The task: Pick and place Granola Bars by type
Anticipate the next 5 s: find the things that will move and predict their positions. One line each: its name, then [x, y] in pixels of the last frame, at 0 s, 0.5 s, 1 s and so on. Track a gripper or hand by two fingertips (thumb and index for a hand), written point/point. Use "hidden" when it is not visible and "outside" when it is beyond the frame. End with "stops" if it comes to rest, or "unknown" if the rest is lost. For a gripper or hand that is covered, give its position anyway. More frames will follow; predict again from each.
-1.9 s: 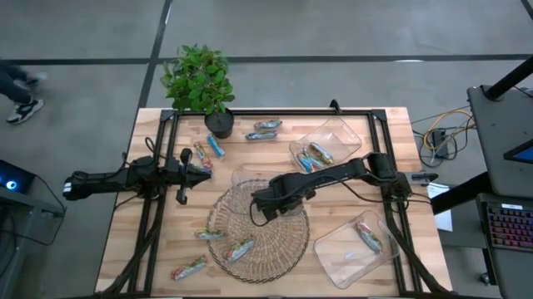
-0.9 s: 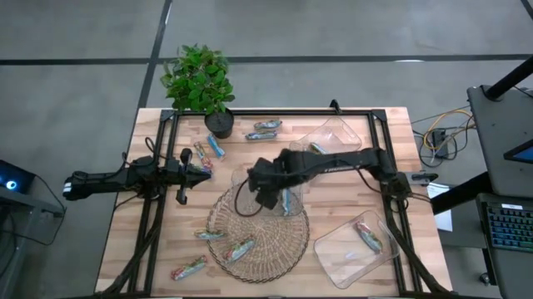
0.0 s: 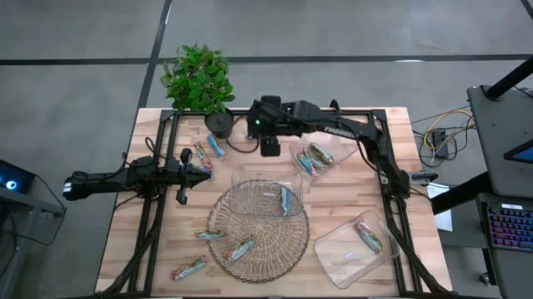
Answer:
robot's right gripper: [261, 135]/[261, 118] [266, 126]/[266, 110] [265, 138]/[264, 123] [266, 141]/[265, 127] [267, 144]/[267, 130] [270, 146]/[270, 134] [271, 139]/[271, 136] [271, 137]/[271, 137] [272, 141]/[272, 141] [273, 149]/[273, 149] [274, 169]/[274, 169]

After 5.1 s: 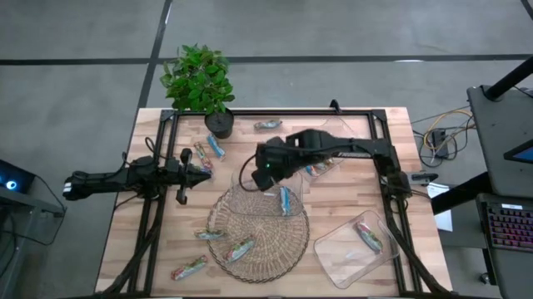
robot's right gripper: [273, 173]/[273, 173] [266, 187]/[266, 187] [270, 204]/[270, 204] [276, 207]/[276, 207] [278, 207]/[280, 207] [275, 203]/[283, 203] [279, 186]/[287, 185] [285, 165]/[292, 157] [287, 143]/[290, 131] [277, 108]/[278, 96] [280, 105]/[281, 91]

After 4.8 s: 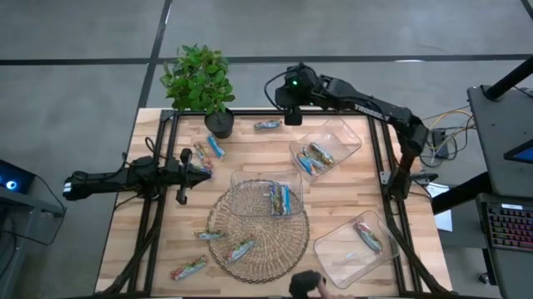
grey-blue wrapped granola bar: [267, 125] [267, 125] [267, 125] [266, 126] [266, 126] [266, 127] [266, 128] [271, 125] [277, 123] [283, 126] [287, 146]
human hand: [313, 297]/[321, 282] [300, 296]/[309, 270] [295, 294]/[304, 263] [303, 293]/[311, 266] [311, 292]/[317, 268] [312, 292]/[318, 268] [313, 292]/[319, 268] outside outside outside outside
robot's right gripper: [280, 104]/[281, 90] [275, 108]/[276, 95] [273, 120]/[273, 108] [273, 129]/[273, 118] [274, 133]/[275, 122] [276, 134]/[277, 129] [275, 132]/[275, 131] [277, 128]/[277, 128] [281, 124]/[281, 124] [288, 134]/[288, 134] [295, 158]/[295, 158]

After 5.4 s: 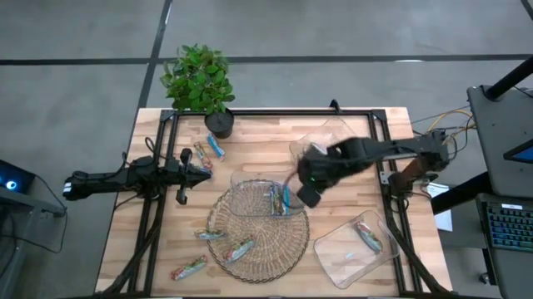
grey-blue wrapped granola bar: hidden [339, 207] hidden hidden hidden hidden [364, 243] stops
robot's right gripper: [312, 184]/[312, 184] [339, 213]/[339, 213] [361, 237]/[361, 237] [371, 250]/[371, 250] [372, 256]/[372, 256] [371, 260]/[375, 254] [370, 259]/[376, 249] [367, 249]/[373, 238] [357, 245]/[364, 235] [335, 221]/[341, 210] [334, 198]/[340, 188]

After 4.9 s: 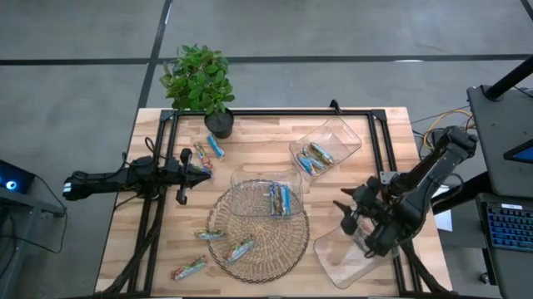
robot's right gripper: [334, 201]/[341, 191] [336, 198]/[339, 187] [337, 200]/[337, 189] [333, 195]/[334, 184] [334, 186]/[335, 175] [340, 178]/[342, 167] [349, 169]/[351, 158] [352, 153]/[358, 146] stops

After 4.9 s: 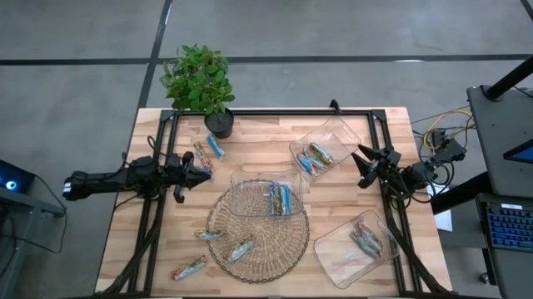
robot's left gripper: [211, 177]/[211, 177] [206, 165]/[206, 172] [197, 149]/[198, 155] [211, 143]/[212, 148] [217, 150]/[223, 151] [203, 159]/[212, 160] [202, 161]/[215, 161] [200, 147]/[213, 146] [191, 150]/[204, 148] [193, 155]/[204, 151] [196, 156]/[207, 152]

